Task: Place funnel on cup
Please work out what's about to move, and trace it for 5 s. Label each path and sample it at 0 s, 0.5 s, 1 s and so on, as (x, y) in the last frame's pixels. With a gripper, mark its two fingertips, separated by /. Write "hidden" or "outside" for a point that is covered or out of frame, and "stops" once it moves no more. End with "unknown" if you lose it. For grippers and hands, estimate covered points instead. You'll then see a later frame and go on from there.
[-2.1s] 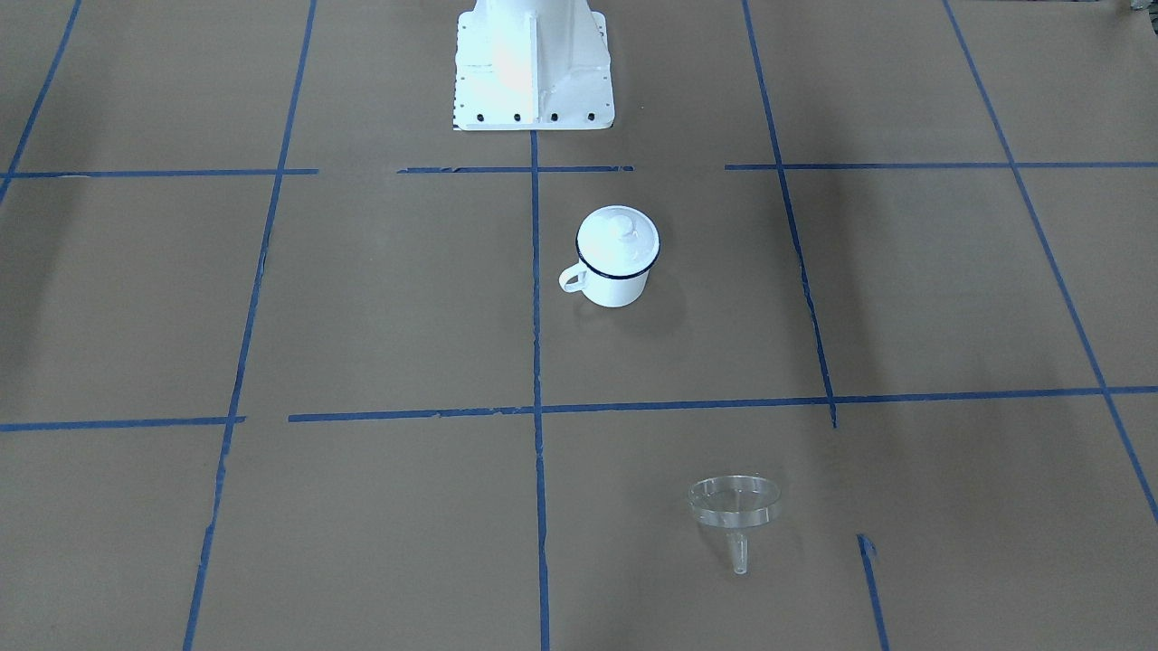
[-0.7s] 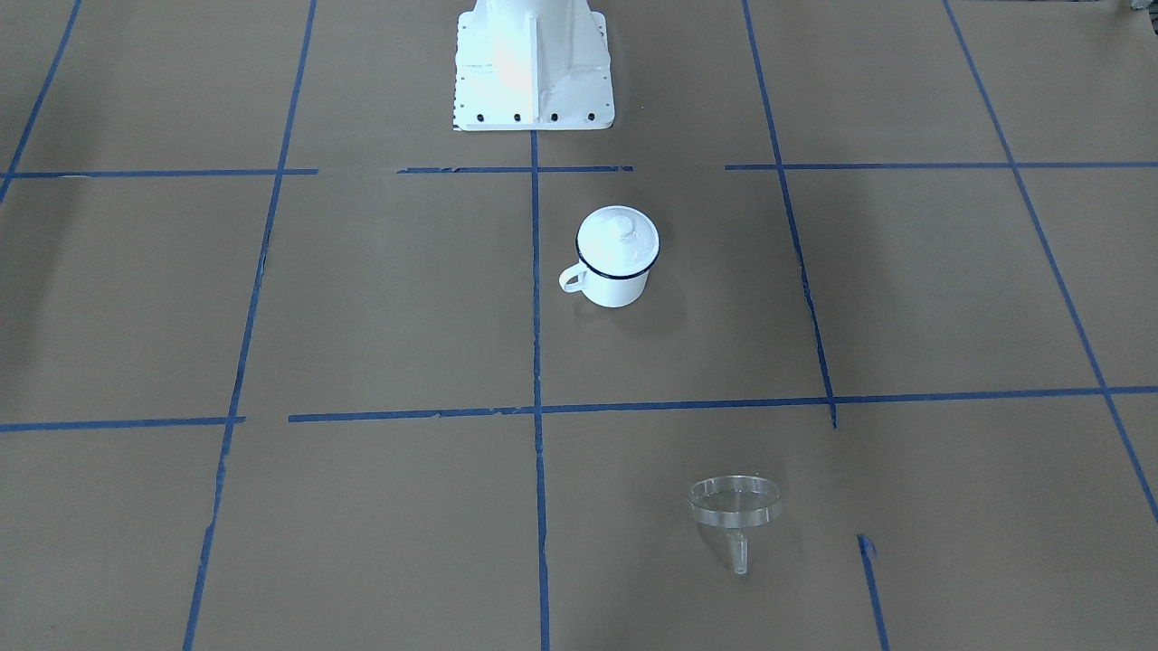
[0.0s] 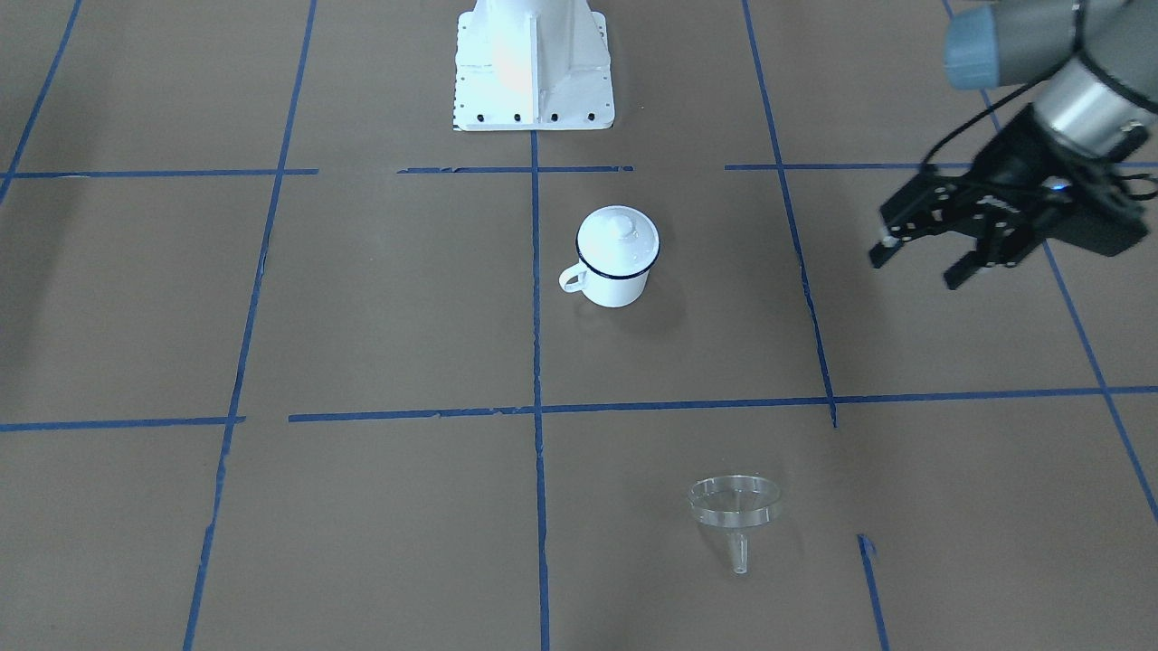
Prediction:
white round lid: (617, 237) (617, 237) (617, 237) (617, 237) (617, 237) (617, 237) (636, 236) (702, 231) (750, 241) (753, 283) (753, 289)
robot's left gripper: (946, 283)/(877, 263) (726, 254)/(659, 261) (664, 230)/(600, 244) (654, 228)/(597, 241) (642, 234)/(606, 242) (636, 233)/(607, 240) (635, 228)/(611, 232) (707, 200)/(680, 201) (774, 240)/(750, 238) (770, 278)/(747, 277) (770, 284)/(748, 282)

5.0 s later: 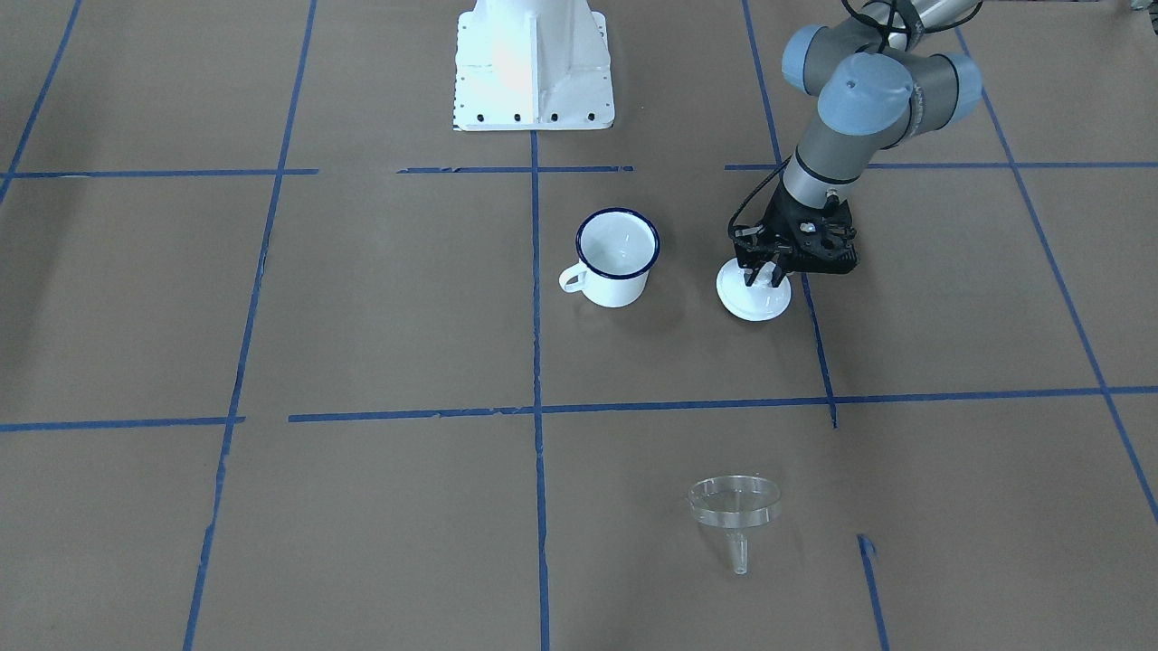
clear funnel: (735, 512) (735, 512) (735, 512) (735, 512) (735, 512) (735, 512) (734, 511) (733, 510) (715, 454) (683, 356) (687, 245)
robot's left gripper: (770, 284)/(748, 282) (771, 283)/(723, 282) (760, 303)/(710, 319) (741, 370)/(732, 406) (730, 448)/(744, 492) (735, 490)/(755, 536) (742, 503)/(761, 547) (747, 528)/(749, 535) (726, 520)/(727, 522) (668, 389)/(667, 391) (653, 254)/(651, 256)

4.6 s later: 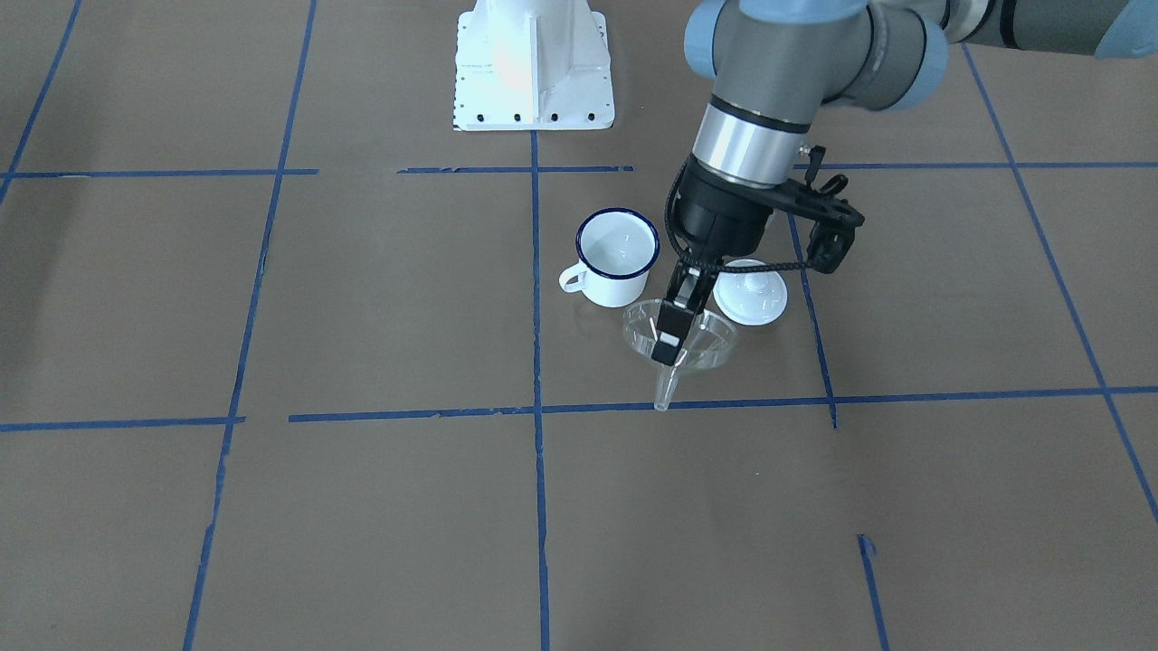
clear funnel: (678, 342) (688, 230) (673, 201) (654, 187) (641, 193) (632, 213) (625, 229) stops
robot's left gripper: (666, 364)/(665, 366) (649, 241)/(646, 243) (634, 195)/(632, 196) (609, 189)/(606, 190) (595, 192)/(591, 193) (585, 223)/(582, 224) (587, 238)/(585, 239) (580, 244)/(577, 245) (581, 244)/(578, 245) (611, 232)/(564, 242) (775, 242)/(702, 239)

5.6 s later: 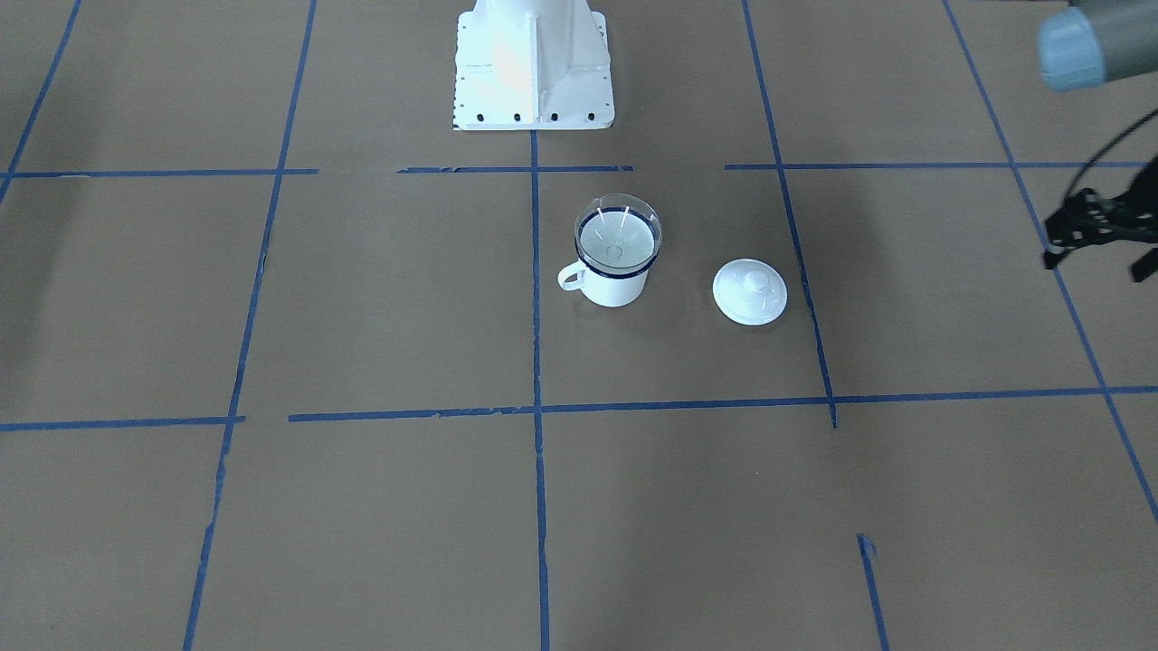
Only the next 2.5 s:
robot's left gripper: (1130, 273)/(1050, 261) outside outside outside stops

